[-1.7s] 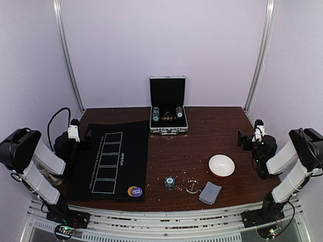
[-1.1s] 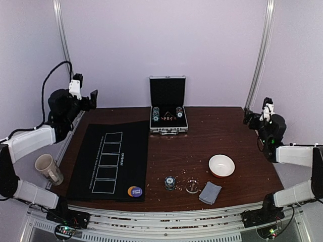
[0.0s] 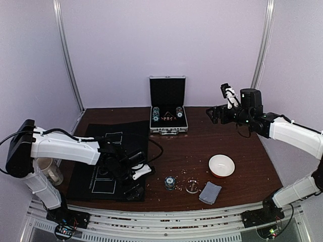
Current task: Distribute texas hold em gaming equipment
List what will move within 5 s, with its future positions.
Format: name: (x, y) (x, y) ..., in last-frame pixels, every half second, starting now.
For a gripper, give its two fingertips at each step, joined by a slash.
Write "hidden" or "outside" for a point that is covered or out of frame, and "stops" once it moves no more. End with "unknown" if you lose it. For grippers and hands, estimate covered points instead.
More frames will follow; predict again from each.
clear round dealer button: (192, 187) (192, 187) (192, 187) hidden hidden (192, 184) (179, 140) (160, 139) (150, 136) (135, 137) (133, 155)
left gripper: (129, 199)/(142, 193) (130, 199)/(143, 193) (130, 194)/(142, 188) (127, 187)/(138, 180) (124, 183)/(136, 175) (123, 180)/(136, 172) (145, 151)/(152, 146) (157, 138)/(158, 133) (146, 137)/(147, 133) (131, 138)/(132, 135) (129, 154)/(131, 151)
right gripper: (214, 124)/(206, 111) (204, 146)/(193, 137) (198, 177)/(187, 169) (196, 196)/(185, 188) (196, 196)/(186, 189) (197, 191)/(189, 185) (182, 151)/(177, 146) (166, 149)/(161, 144) (167, 149)/(159, 142) (171, 151)/(161, 141) (173, 153)/(161, 141)

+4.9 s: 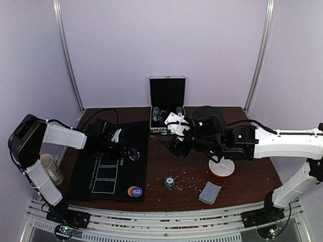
clear round dealer button: (133, 154) (131, 157) (130, 158) hidden hidden hidden hidden hidden hidden (129, 158) (128, 158)
purple small blind button: (136, 192) (136, 192) (136, 192) hidden hidden hidden (130, 185) (130, 185) (129, 185) (126, 184) (124, 183)
orange big blind button: (133, 191) (133, 191) (133, 191) hidden hidden hidden (132, 189) (132, 189) (132, 189) (128, 189) (127, 188)
left gripper: (130, 154)/(131, 151) (125, 154)/(131, 150) (127, 166)/(137, 160) (127, 185)/(139, 180) (128, 197)/(140, 194) (128, 190)/(136, 188) (128, 184)/(133, 183) (128, 184)/(132, 183) (127, 186)/(132, 184) (124, 185)/(129, 184) (122, 184)/(127, 182)
right gripper: (173, 153)/(161, 141) (173, 155)/(161, 144) (176, 153)/(164, 141) (181, 154)/(169, 142) (184, 155)/(172, 143) (185, 156)/(173, 144) (185, 157)/(173, 145) stops

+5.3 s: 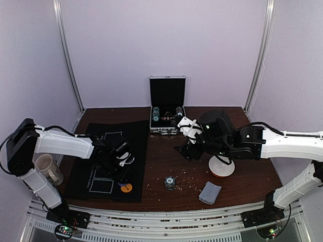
purple small blind button: (123, 183) (139, 189) (158, 199) (158, 199) (158, 199) (158, 199) hidden hidden (151, 209) stops
left gripper: (121, 183)/(126, 181) (113, 174)/(118, 172) (99, 165)/(106, 162) (133, 191)/(145, 187) (143, 200)/(157, 196) (146, 203)/(161, 201) (145, 204)/(160, 202) (142, 204)/(156, 203) (138, 199)/(151, 198) (135, 207)/(150, 207) (137, 212)/(152, 212)
right gripper: (186, 159)/(174, 147) (187, 160)/(175, 148) (190, 162)/(177, 152) (196, 155)/(180, 142) (198, 157)/(182, 145) (198, 162)/(183, 152) (199, 163)/(184, 153) stops

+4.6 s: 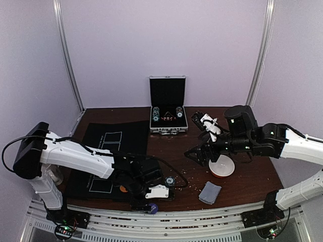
purple small blind button: (151, 209) (153, 210) (154, 211) hidden (132, 180) (85, 152) (80, 163) (81, 167) stops
left gripper: (134, 210)/(149, 210) (138, 212)/(153, 213) (140, 215)/(154, 215) (144, 209)/(152, 208) (127, 182)/(130, 179) (84, 154)/(84, 150) (78, 164)/(79, 160) (75, 166)/(78, 158) (85, 154)/(89, 147) (122, 186)/(134, 178) (123, 192)/(134, 186)

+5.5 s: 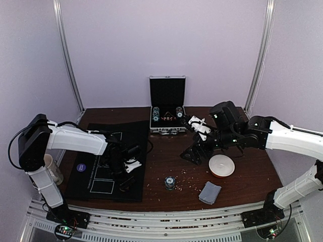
orange big blind button: (125, 188) (125, 186) (123, 175) (107, 146) (94, 133) (93, 135) stops
left gripper: (123, 190)/(129, 187) (123, 188)/(129, 185) (121, 176)/(126, 173) (105, 146)/(111, 144) (91, 132)/(97, 131) (89, 131)/(98, 130) (96, 124)/(106, 121) (102, 129)/(111, 123) (103, 137)/(113, 131) stops
right gripper: (195, 163)/(180, 156) (195, 163)/(180, 155) (195, 163)/(180, 154) (195, 162)/(180, 154) (195, 162)/(180, 154) (195, 160)/(179, 151) (190, 149)/(177, 139) (187, 141)/(180, 128) (172, 161)/(165, 147) (160, 181)/(151, 170) (167, 187)/(156, 177)

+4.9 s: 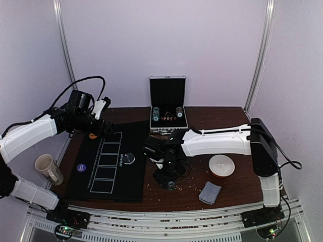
left gripper: (103, 138)/(113, 131) (103, 138)/(113, 131) (103, 138)/(113, 131) (102, 139)/(111, 132) (99, 139)/(107, 132) (100, 140)/(108, 133) (101, 141)/(109, 134) (100, 143)/(109, 136) (88, 144)/(95, 137) (79, 146)/(85, 140) (76, 148)/(83, 143)
right gripper: (166, 187)/(155, 177) (171, 187)/(161, 181) (169, 184)/(160, 178) (149, 176)/(142, 169) (138, 181)/(131, 175) (135, 184)/(127, 178) (135, 185)/(127, 179) (136, 187)/(127, 181) stops

